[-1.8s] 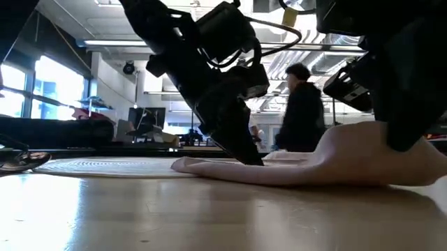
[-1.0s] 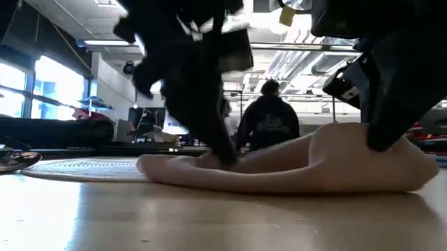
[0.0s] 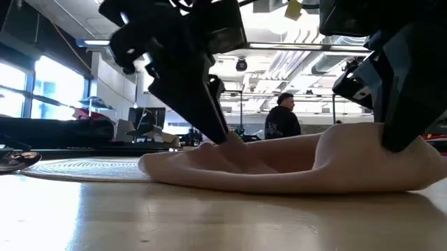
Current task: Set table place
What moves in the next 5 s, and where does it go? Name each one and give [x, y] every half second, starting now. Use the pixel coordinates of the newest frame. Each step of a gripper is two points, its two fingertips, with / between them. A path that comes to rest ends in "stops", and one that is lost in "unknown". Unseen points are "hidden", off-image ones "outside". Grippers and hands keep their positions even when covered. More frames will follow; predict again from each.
pink cloth napkin: [303, 160] [303, 160] [303, 161] [290, 129] [298, 89] [288, 130] [293, 153] [293, 158] [293, 162] [293, 165] [290, 170]
left gripper: [220, 144]/[228, 139] [222, 151]/[230, 139] [219, 151]/[226, 142] [170, 75]/[177, 69] [123, 11]/[129, 8] [204, 58]/[210, 54] [223, 119]/[228, 116] [230, 126]/[235, 123] [228, 135]/[233, 131] [226, 144]/[230, 141] [213, 119]/[217, 115]
right gripper: [393, 152]/[384, 142] [393, 152]/[383, 142] [393, 153]/[383, 143] [405, 128]/[395, 120] outside [347, 88]/[345, 82] [325, 119]/[323, 114] [348, 144]/[348, 139] [337, 146]/[337, 141] [328, 151]/[328, 146] [333, 116]/[326, 110]

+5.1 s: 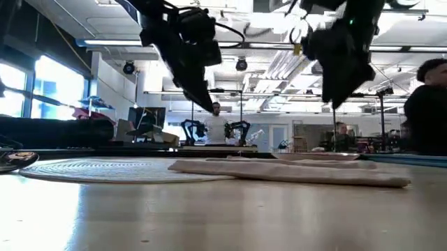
pink cloth napkin: [290, 171] [290, 171] [289, 171] [287, 171] [287, 171] [310, 165] [313, 122] [311, 99] [318, 104] [323, 120] [325, 142]
round white woven placemat: [140, 169] [140, 169] [139, 169] [138, 169] [136, 169] [146, 170] [155, 171] stops
left gripper: [211, 114]/[214, 110] [222, 112]/[226, 107] [225, 139]/[230, 136] [219, 161]/[226, 160] [215, 162]/[223, 162] [214, 142]/[220, 140] [216, 103]/[220, 100] [215, 88]/[220, 84] stops
right gripper: [335, 109]/[325, 103] [318, 120]/[313, 112] [338, 162]/[335, 156] [351, 170]/[347, 166] [353, 171]/[349, 167] [356, 151]/[353, 147] [336, 79]/[337, 74] [325, 42]/[327, 37] [331, 46]/[333, 41] [337, 73]/[338, 67] [343, 113]/[341, 107]

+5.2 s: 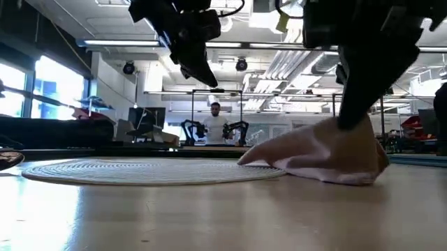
pink cloth napkin: [325, 151] [325, 126] [323, 104] [325, 119] [329, 165] [329, 174] [364, 174] [395, 174] [405, 174] [420, 173] [423, 173]
round white woven placemat: [156, 171] [154, 171] [154, 172] [153, 172] [151, 172] [152, 172] [189, 175] [226, 178] [209, 177] [187, 174] [184, 174]
left gripper: [212, 88]/[217, 84] [204, 45]/[210, 40] [196, 24]/[202, 20] [189, 34]/[194, 30] [186, 36]/[191, 32] [181, 46]/[186, 42] [160, 90]/[164, 86] [148, 148]/[153, 145] [137, 166]/[144, 165] [129, 161]/[135, 160] [159, 119]/[164, 116]
right gripper: [345, 130]/[343, 123] [342, 85]/[343, 79] [331, 52]/[334, 46] [329, 85]/[330, 79] [324, 130]/[318, 116] [309, 129]/[299, 113] [357, 158]/[351, 154] [367, 155]/[361, 153] [383, 166]/[376, 163] [397, 159]/[390, 157] [361, 121]/[356, 119]

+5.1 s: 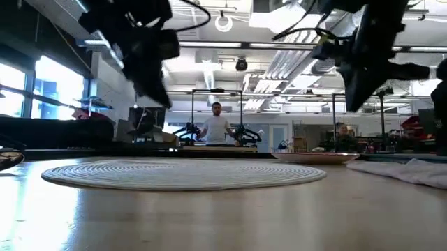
round white woven placemat: [184, 174] [184, 174] [184, 174] [184, 174] [184, 174] [184, 174] [184, 174] [184, 174] [183, 174] [189, 174] [195, 174]
white plate with red rim: [316, 158] [316, 158] [316, 158] [315, 158] [307, 158] [300, 132] [277, 92] [196, 122] [166, 149] [174, 150] [181, 152]
left gripper: [166, 109]/[171, 106] [220, 106]/[226, 102] [250, 124]/[255, 121] [244, 143]/[251, 137] [254, 142]/[257, 137] [224, 88]/[229, 83] [182, 42]/[186, 39] [142, 39]/[147, 36] [135, 30]/[140, 27] stops
right gripper: [353, 112]/[348, 110] [353, 122]/[341, 120] [345, 150]/[337, 149] [342, 158]/[332, 153] [338, 159]/[333, 153] [326, 132]/[321, 127] [302, 91]/[298, 84] [249, 117]/[245, 109] [228, 138]/[226, 128] [233, 142]/[230, 133] [238, 146]/[235, 138]

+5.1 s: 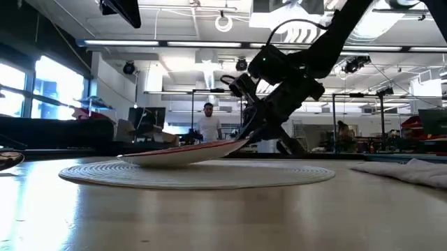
pink cloth napkin: [423, 173] [423, 173] [423, 173] [423, 173] [423, 173] [423, 173] [419, 173] [413, 172] [399, 169] stops
round white woven placemat: [196, 174] [208, 174] [219, 171] [222, 171] [220, 171] [204, 172] [200, 172] stops
white plate with red rim: [183, 153] [199, 153] [212, 159] [213, 159] [211, 159] [198, 160] stops
left gripper: [136, 29]/[140, 26] [136, 29]/[140, 26] [138, 27]/[142, 24] [110, 39]/[114, 37] [91, 50]/[97, 47] [89, 51]/[95, 48] [97, 54]/[103, 51] [105, 57]/[112, 54] [104, 57]/[111, 54] [94, 52]/[101, 49] [51, 99]/[55, 96]
right gripper: [240, 147]/[236, 139] [254, 147]/[248, 142] [265, 156]/[254, 155] [279, 142]/[265, 130] [302, 160]/[295, 156] [316, 161]/[311, 159] [352, 163]/[346, 161] [382, 166]/[375, 165] [365, 164]/[359, 163] [350, 146]/[346, 144] [328, 120]/[324, 118]

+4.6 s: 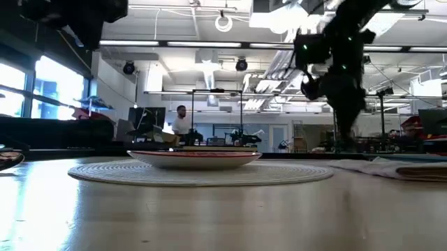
metal table knife: hidden hidden hidden hidden hidden [142, 51] [196, 32] [213, 21] [216, 24] [235, 37] [318, 78]
left gripper: [92, 51]/[98, 48] [41, 111]/[44, 107] [0, 160]/[0, 156] [0, 162]/[0, 159] [23, 135]/[24, 133] [140, 49]/[145, 49] [190, 29]/[194, 28] [206, 17]/[209, 15] [207, 17]/[211, 13] [204, 15]/[209, 8] [192, 9]/[193, 1]
right gripper: [347, 142]/[343, 139] [323, 114]/[319, 112] [304, 93]/[300, 91] [304, 92]/[299, 90] [300, 86]/[293, 83] [286, 59]/[266, 52] [231, 26]/[229, 12] [219, 28]/[214, 15] [212, 30]/[208, 24] [232, 43]/[229, 40] [312, 84]/[309, 81]

